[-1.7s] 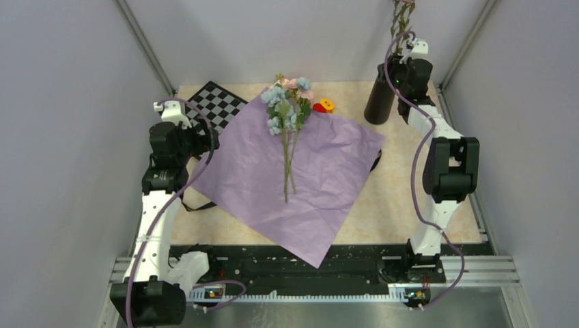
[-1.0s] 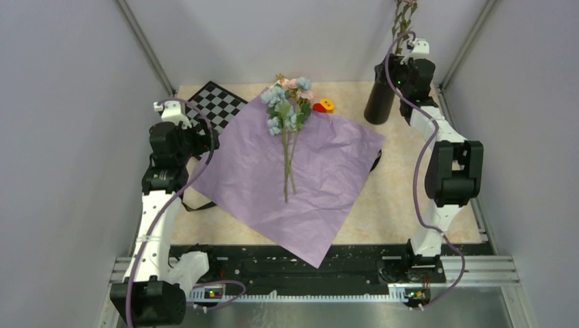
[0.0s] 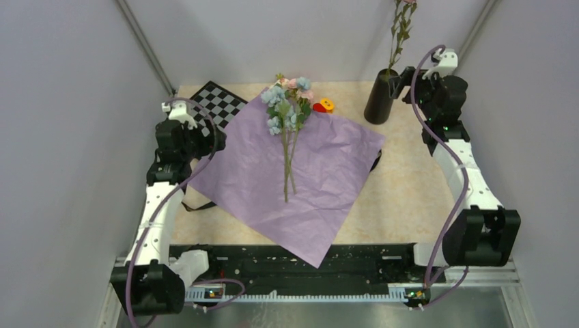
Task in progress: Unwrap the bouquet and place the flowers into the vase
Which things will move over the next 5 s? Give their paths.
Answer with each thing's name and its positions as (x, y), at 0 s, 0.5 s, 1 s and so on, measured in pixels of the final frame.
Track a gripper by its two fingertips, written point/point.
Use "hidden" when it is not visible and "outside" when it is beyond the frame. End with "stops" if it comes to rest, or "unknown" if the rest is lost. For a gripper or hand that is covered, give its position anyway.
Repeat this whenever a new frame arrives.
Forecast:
robot's left gripper: (200, 141)/(224, 135) (231, 157)/(254, 151) (265, 179)/(284, 175) (278, 168)/(290, 166) (283, 169)/(289, 168) (284, 169)/(289, 169) (280, 167)/(283, 167) stops
robot's right gripper: (391, 79)/(412, 79) (376, 124)/(392, 127) (345, 146)/(356, 147) (343, 148)/(353, 149) (343, 149)/(353, 149) (343, 149)/(353, 150) (343, 149)/(353, 150) (344, 149)/(354, 150) stops

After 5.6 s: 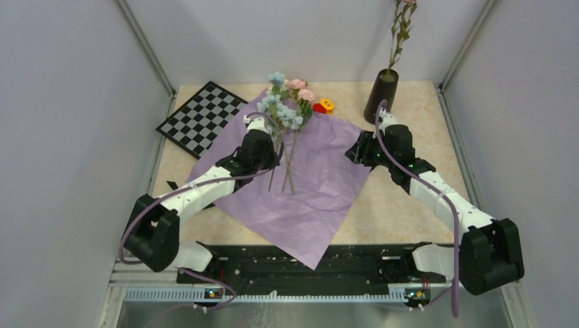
blue flower stem: (280, 117) (281, 121) (284, 130) (284, 130) (284, 129) (282, 129) (280, 129) (281, 128) (282, 127) (292, 123) (297, 119)
robot's left gripper: (277, 156)/(277, 156) (273, 147)/(273, 147) (277, 162)/(282, 161) (281, 159)/(288, 158) (279, 163)/(285, 162) (282, 161)/(284, 161) (277, 162)/(279, 161) (277, 148)/(278, 148) (281, 148)/(281, 148) (288, 146)/(288, 146) (290, 144)/(290, 144)
robot's right gripper: (346, 153)/(356, 153) (343, 152)/(353, 153) (339, 152)/(348, 153) (340, 154)/(349, 155) (340, 154)/(349, 155) (340, 154)/(349, 155) (340, 154)/(349, 155) (340, 153)/(349, 155) (336, 154)/(344, 155) (304, 161)/(312, 163) (291, 145)/(297, 148)

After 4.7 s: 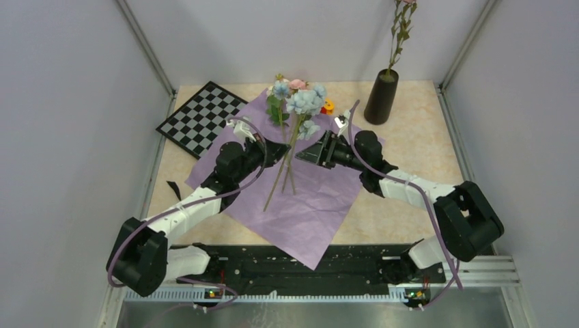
blue flower stem: (296, 121) (298, 117) (299, 115) (301, 109) (342, 82) (394, 49) (447, 15) (449, 13) (443, 16) (438, 19) (429, 27)
robot's left gripper: (289, 145)/(290, 145) (290, 145)/(290, 145) (292, 145)/(292, 145) (292, 146)/(294, 145) (268, 142)/(284, 140) (202, 139)/(223, 130) (190, 147)/(215, 139) stops
robot's right gripper: (296, 155)/(303, 157) (289, 138)/(294, 142) (288, 135)/(290, 137) (289, 135)/(289, 135) (302, 130)/(302, 130) (393, 83)/(393, 83) (430, 24)/(430, 24) (435, 16)/(436, 16) (430, 21)/(430, 21) (416, 42)/(416, 42) (400, 58)/(400, 58)

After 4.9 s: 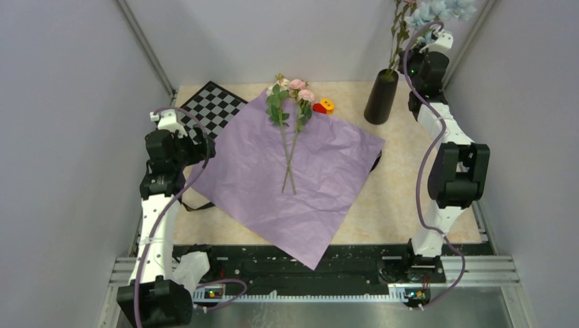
blue flower stem: (430, 25) (427, 31) (424, 36) (424, 40) stops
robot's left gripper: (187, 149)/(213, 142) (188, 149)/(213, 142) (188, 149)/(213, 142) (188, 149)/(214, 142) (189, 148)/(214, 142) (189, 149)/(214, 142) (218, 149)/(242, 146) (253, 148)/(271, 139) (273, 143)/(285, 134) (280, 140)/(289, 134) (285, 141)/(291, 136)
robot's right gripper: (402, 52)/(402, 53) (396, 62)/(397, 62) (392, 65)/(395, 66) (388, 70)/(397, 72) (386, 77)/(405, 81) (392, 82)/(412, 86) (356, 113)/(374, 114) (333, 147)/(346, 146) (339, 146)/(350, 145) stops

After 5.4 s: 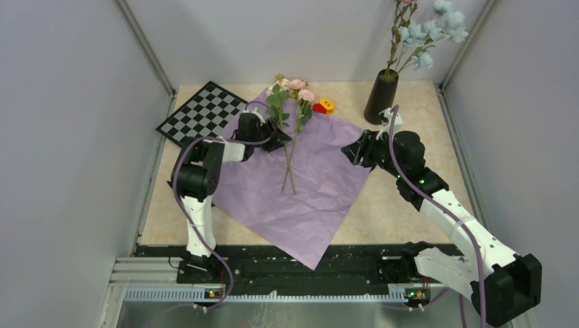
white rose stem: (281, 115) (282, 115) (283, 115) (285, 102) (292, 86) (311, 94) (315, 99) (315, 99) (315, 98) (317, 100) (351, 65)
robot's left gripper: (285, 143)/(291, 138) (288, 143)/(292, 139) (289, 142)/(289, 142) (287, 136)/(287, 136) (297, 132)/(297, 132) (310, 156)/(310, 156) (313, 160)/(313, 160) (314, 160)/(314, 160) (314, 160)/(314, 160) (311, 158)/(317, 162) (277, 144)/(294, 149)
robot's right gripper: (343, 148)/(352, 147) (343, 149)/(353, 148) (343, 149)/(353, 148) (347, 148)/(357, 147) (337, 145)/(347, 143) (316, 134)/(321, 131) (308, 136)/(310, 133) (306, 136)/(307, 135) (307, 135)/(307, 135) (307, 136)/(307, 136) (333, 113)/(333, 113)

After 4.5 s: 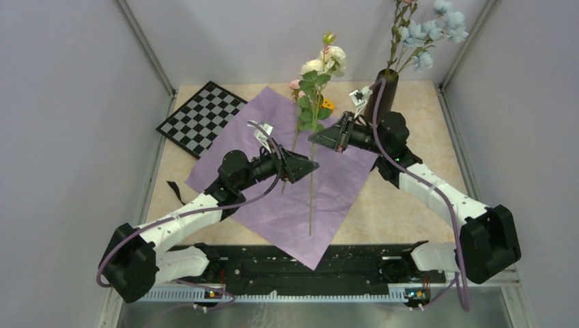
white rose stem: (317, 101) (354, 62) (426, 33) (436, 10) (440, 3) (440, 3) (426, 12) (416, 20) (408, 27) (415, 29) (421, 30)
robot's left gripper: (309, 157)/(318, 163) (261, 140)/(280, 143) (217, 150)/(241, 146) (206, 152)/(232, 149) stops
robot's right gripper: (309, 137)/(309, 137) (342, 107)/(343, 107) (409, 55)/(410, 55) (426, 13)/(426, 14) outside outside (416, 29)/(417, 29) (403, 47)/(403, 47) (397, 57)/(398, 57) (395, 60)/(398, 60) (388, 75)/(400, 75)

